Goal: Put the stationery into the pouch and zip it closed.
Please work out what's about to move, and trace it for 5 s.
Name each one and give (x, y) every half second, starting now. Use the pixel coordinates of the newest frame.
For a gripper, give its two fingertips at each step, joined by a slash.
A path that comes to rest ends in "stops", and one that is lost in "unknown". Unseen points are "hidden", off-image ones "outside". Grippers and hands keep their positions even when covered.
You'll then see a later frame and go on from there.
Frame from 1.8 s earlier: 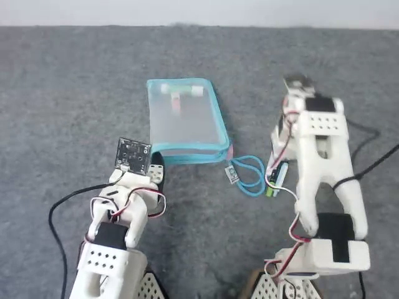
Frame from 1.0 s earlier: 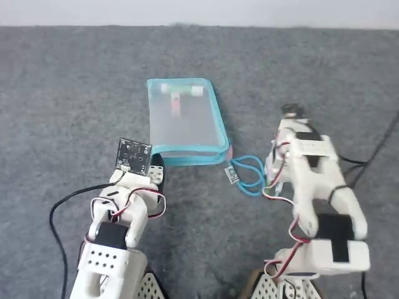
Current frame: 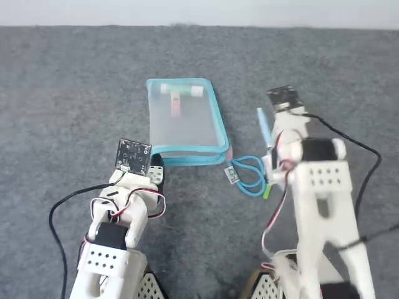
light blue pen: (270, 148) (231, 170) (216, 181) (214, 171) (210, 151) (210, 152) (209, 150) (204, 142) hidden hidden hidden
green and white glue stick: (182, 90) (182, 90) (182, 90) (181, 89) (180, 89) (180, 89) (180, 89) (180, 89) (180, 89) (175, 89) (171, 88)
small pink eraser: (176, 105) (176, 105) (176, 105) (175, 104) (174, 104) (174, 104) (174, 104) (174, 104) (174, 104) (169, 104) (166, 103)
right gripper: (271, 161)/(277, 160) (236, 180)/(241, 176) (223, 189)/(228, 184) (220, 178)/(225, 174) (215, 158)/(220, 154) (214, 153)/(231, 143) (231, 165)/(241, 158) (205, 156)/(214, 150) (201, 159)/(211, 151) (199, 151)/(209, 143) (215, 143)/(227, 137)

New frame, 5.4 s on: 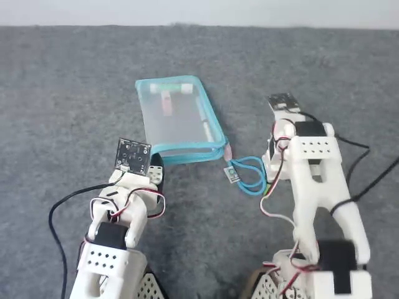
blue mesh zipper pouch: (180, 121) (180, 121) (180, 121) (180, 121) (180, 121) (180, 121) (180, 121) (172, 118) stops
light blue pen: (204, 121) (204, 121) (204, 121) (204, 121) (204, 121) (204, 121) hidden hidden (194, 113) stops
green and black marker: (274, 163) (274, 163) (272, 165) (284, 171) (262, 163) (221, 194) (199, 157) hidden (168, 116) stops
green and white glue stick: (171, 88) (171, 88) (171, 88) (171, 88) (171, 88) (171, 88) (171, 88) (160, 88) stops
small pink eraser: (166, 103) (166, 103) (166, 103) (166, 103) (166, 103) (166, 103) (166, 103) (158, 103) stops
right gripper: (271, 163)/(287, 161) (267, 168)/(283, 167) (266, 170)/(278, 169) (281, 173)/(287, 173) (263, 171)/(270, 168) (219, 196)/(225, 191) (200, 163)/(206, 158) (183, 137)/(192, 132) (225, 128)/(240, 124) (267, 148)/(283, 146) (266, 154)/(279, 153)

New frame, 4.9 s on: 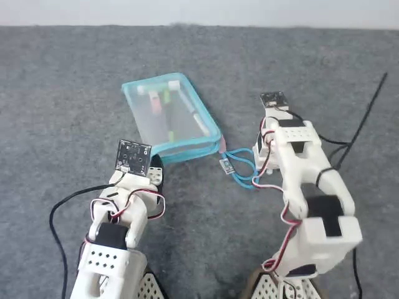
blue mesh zipper pouch: (172, 118) (172, 118) (172, 118) (166, 120) (185, 125) (183, 124) (180, 123) (178, 123) stops
light blue pen: (194, 113) (194, 113) (194, 113) (188, 115) (205, 121) (203, 121) (200, 121) (199, 121) (199, 121) (199, 121) hidden
green and black marker: (168, 116) (168, 116) (168, 116) (164, 116) (183, 122) (182, 121) (181, 120) (181, 120) (181, 120) (179, 119) (176, 119)
white and cream pen: (273, 140) (274, 140) (274, 140) (274, 140) (274, 140) (268, 140) (263, 141) (240, 159) (213, 180) (209, 164) (196, 139)
green and white glue stick: (158, 87) (158, 87) (158, 87) (157, 87) (178, 88) (177, 88) (176, 88) (175, 87) (175, 87) (174, 87) (170, 86)
small pink eraser: (155, 102) (155, 102) (155, 102) (152, 102) (172, 104) (170, 103) (169, 103) (168, 102) (168, 102) (167, 102) (165, 101)
left gripper: (152, 153)/(156, 154) (152, 153)/(156, 154) (152, 153)/(156, 154) (138, 152)/(143, 153) (154, 156)/(159, 158) (151, 155)/(155, 157) (147, 154)/(152, 155) stops
right gripper: (265, 154)/(280, 153) (270, 153)/(276, 153) (270, 153)/(276, 153) (270, 153)/(276, 153) (270, 153)/(276, 153) (267, 155)/(273, 154) (264, 157)/(270, 155) (248, 174)/(253, 170) (224, 190)/(228, 186) (215, 174)/(221, 169) (199, 154)/(209, 147)

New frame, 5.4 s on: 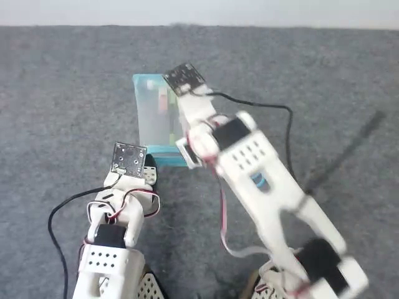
right gripper: (186, 138)/(199, 129) (204, 149)/(219, 140) (222, 159)/(240, 151) (229, 164)/(248, 156) (229, 164)/(248, 156) (221, 168)/(240, 157) (210, 171)/(228, 158) (209, 161)/(226, 150) (210, 154)/(223, 145) (217, 150)/(223, 146) (206, 163)/(211, 159)

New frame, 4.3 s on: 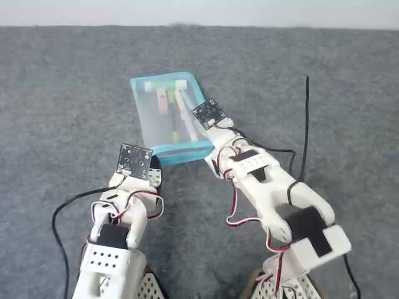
blue mesh zipper pouch: (175, 119) (178, 118) (185, 124) (179, 124) (175, 125) (175, 125) (177, 127) (181, 130) (189, 133) (195, 133) (196, 131)
light blue pen: (195, 115) (198, 113) (204, 123) (200, 123) (196, 124) (196, 124) (199, 127) (204, 132) (210, 137) (216, 138) (218, 136)
green and black marker: (173, 117) (175, 115) (182, 122) (179, 122) (176, 121) (176, 121) (179, 123) (183, 126) (192, 130) (198, 131) (199, 128)
white and cream pen: (186, 116) (187, 115) (194, 123) (190, 123) (188, 123) (188, 123) (190, 126) (194, 129) (201, 133) (206, 134) (207, 133)
green and white glue stick: (165, 85) (170, 85) (181, 89) (180, 89) (180, 88) (180, 88) (186, 92) (196, 97) (206, 102) (210, 101) (210, 99)
small pink eraser: (162, 101) (165, 100) (174, 104) (172, 104) (170, 103) (170, 103) (175, 106) (182, 110) (190, 113) (195, 113) (196, 111)
left gripper: (150, 154)/(155, 155) (152, 153)/(156, 155) (152, 153)/(156, 155) (143, 153)/(148, 154) (136, 153)/(141, 154) (136, 153)/(141, 154) (135, 153)/(143, 155) (133, 153)/(148, 158) (139, 148)/(158, 160) (147, 143)/(167, 163) (149, 139)/(168, 161)
right gripper: (214, 151)/(221, 146) (221, 148)/(226, 145) (184, 186)/(188, 181) (194, 177)/(204, 168) (201, 171)/(216, 159) (199, 174)/(212, 168) (198, 174)/(209, 170) (200, 171)/(206, 166) (201, 177)/(206, 171) (207, 176)/(212, 171) (213, 174)/(218, 169)

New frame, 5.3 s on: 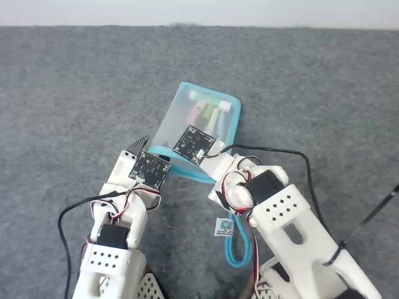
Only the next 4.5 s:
blue mesh zipper pouch: (196, 133) (197, 133) (202, 134) (215, 143) (214, 159) (204, 151) (193, 140) (190, 138) stops
light blue pen: (217, 138) hidden hidden hidden (215, 152) (203, 143) (191, 132) stops
green and black marker: (199, 130) (199, 129) (202, 128) (213, 131) (208, 147) (194, 139) (180, 127) (177, 125) stops
white and cream pen: (207, 135) (207, 132) (210, 131) (218, 135) (208, 151) (198, 142) (186, 131) (183, 130) stops
green and white glue stick: (210, 101) (209, 98) (214, 98) (240, 111) (244, 131) (226, 120) (206, 104) (201, 102) stops
small pink eraser: (196, 112) (195, 110) (198, 110) (212, 119) (213, 133) (198, 125) (181, 113) (177, 111) stops
left gripper: (149, 135)/(168, 157) (155, 148)/(166, 160) (159, 159)/(164, 162) (158, 162)/(163, 165) (150, 163)/(154, 166) (146, 162)/(151, 165) (141, 161)/(146, 163) stops
right gripper: (212, 178)/(217, 173) (214, 171)/(219, 166) (211, 169)/(216, 164) (190, 191)/(194, 186) (176, 215)/(178, 210) (170, 224)/(174, 205) (193, 209)/(210, 175) (202, 193)/(225, 150) (193, 193)/(211, 142) (190, 198)/(201, 143)

